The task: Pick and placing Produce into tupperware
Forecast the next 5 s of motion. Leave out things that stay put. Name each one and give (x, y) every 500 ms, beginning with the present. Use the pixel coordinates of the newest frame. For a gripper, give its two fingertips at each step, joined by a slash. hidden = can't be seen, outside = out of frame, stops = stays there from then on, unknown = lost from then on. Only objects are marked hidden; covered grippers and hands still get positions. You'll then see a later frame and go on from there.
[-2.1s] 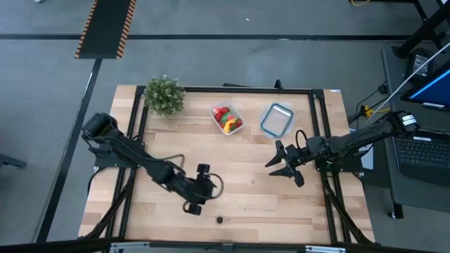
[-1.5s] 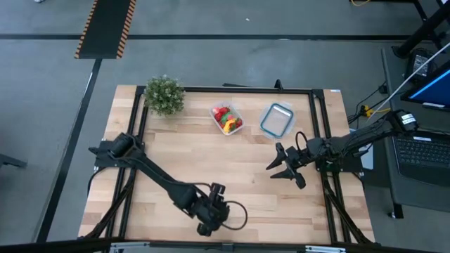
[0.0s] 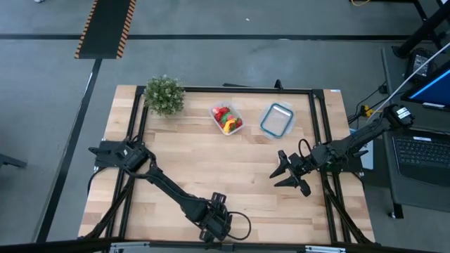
small dark berry: hidden hidden hidden hidden hidden hidden hidden (218, 187) (222, 169) (225, 146) (221, 126)
robot's left gripper: (222, 214)/(219, 222) (224, 215)/(221, 223) (222, 215)/(220, 220) (220, 210)/(218, 214) (222, 203)/(221, 207) (219, 197)/(218, 202) (216, 192)/(216, 197) (219, 188)/(218, 192) (223, 167)/(223, 172) (229, 142)/(230, 146) (222, 121)/(224, 125)
robot's right gripper: (274, 186)/(270, 179) (274, 186)/(270, 178) (274, 186)/(270, 178) (274, 186)/(270, 178) (274, 186)/(270, 178) (274, 186)/(270, 178) (273, 185)/(269, 178) (273, 185)/(269, 177) (271, 181)/(268, 173) (269, 176)/(267, 168) (266, 170)/(265, 161)

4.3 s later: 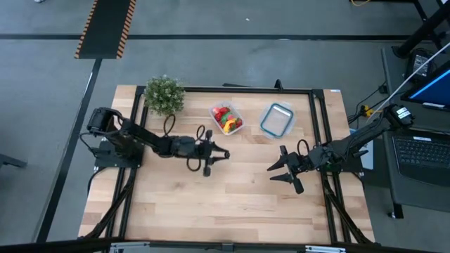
small dark berry: (227, 155) (223, 134) (220, 122) hidden hidden hidden hidden hidden (224, 120) stops
robot's left gripper: (229, 154)/(229, 158) (226, 128)/(227, 131) (222, 119)/(224, 123) (221, 117)/(222, 121) (220, 117)/(221, 121) (223, 117)/(223, 120) (224, 117)/(225, 120) (225, 114)/(225, 122) (224, 114)/(225, 123) (212, 131)/(209, 140) (178, 132)/(174, 143)
robot's right gripper: (270, 180)/(267, 172) (267, 172)/(266, 164) (264, 162)/(264, 154) (263, 156)/(263, 148) (262, 144)/(263, 137) (262, 144)/(263, 136) (262, 145)/(264, 137) (262, 145)/(264, 137) (262, 145)/(263, 137) (263, 149)/(263, 141) (285, 144)/(284, 135)

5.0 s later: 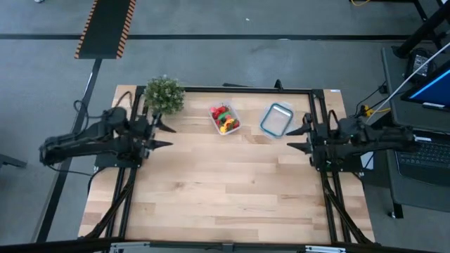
robot's left gripper: (178, 132)/(174, 143) (173, 138)/(170, 148) (177, 144)/(174, 154) (179, 141)/(177, 151) stops
robot's right gripper: (285, 144)/(284, 135) (285, 154)/(283, 145) (283, 155)/(281, 147) (282, 156)/(280, 148) (281, 156)/(280, 148) (280, 153)/(279, 145) stops

